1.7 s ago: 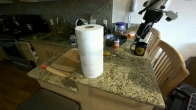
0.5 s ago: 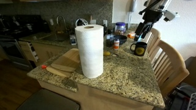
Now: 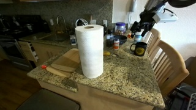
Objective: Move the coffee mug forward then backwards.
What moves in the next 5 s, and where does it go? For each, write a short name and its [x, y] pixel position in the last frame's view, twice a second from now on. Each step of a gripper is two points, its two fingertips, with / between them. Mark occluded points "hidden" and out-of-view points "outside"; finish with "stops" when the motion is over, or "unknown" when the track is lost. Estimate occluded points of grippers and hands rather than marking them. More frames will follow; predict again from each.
black mug with yellow emblem: [140, 49] [140, 49] [140, 49] [140, 49] [140, 49] [141, 49] [142, 50] [142, 50] [142, 49] [142, 48] [142, 41]
gripper: [141, 36]/[132, 37] [144, 37]/[134, 39] [144, 39]/[133, 41] [143, 44]/[133, 46] [143, 42]/[133, 44] [144, 48]/[134, 49] [145, 48]/[135, 49] [144, 48]/[134, 49] [140, 49]/[136, 49] [138, 48]/[137, 48] [139, 41]/[138, 42]

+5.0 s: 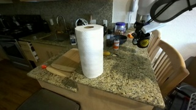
black mug with yellow emblem: [142, 41] [138, 42] [137, 45] [134, 56] [133, 58] [133, 57] [133, 56] [134, 56] [134, 56] [135, 56] [136, 55]
gripper: [139, 41]/[138, 42] [133, 42]/[132, 42] [133, 43]/[133, 43] [132, 59]/[131, 60] [128, 59]/[128, 60] [131, 56]/[129, 57] [135, 53]/[129, 55] [134, 47]/[127, 49] [136, 51]/[129, 53] [136, 57]/[130, 60] [132, 58]/[129, 59]

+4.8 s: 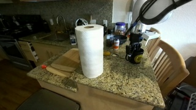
black mug with yellow emblem: [136, 56] [136, 53] [137, 51] [141, 47] [145, 44] [141, 50] stops
gripper: [134, 58]/[129, 59] [131, 56]/[130, 57] [133, 52]/[132, 52] [138, 46]/[137, 46] [142, 45]/[141, 45] [137, 53]/[136, 53] [138, 51]/[137, 52] [138, 51]/[137, 52] [140, 53]/[134, 53] [141, 50]/[131, 52] [140, 49]/[131, 51]

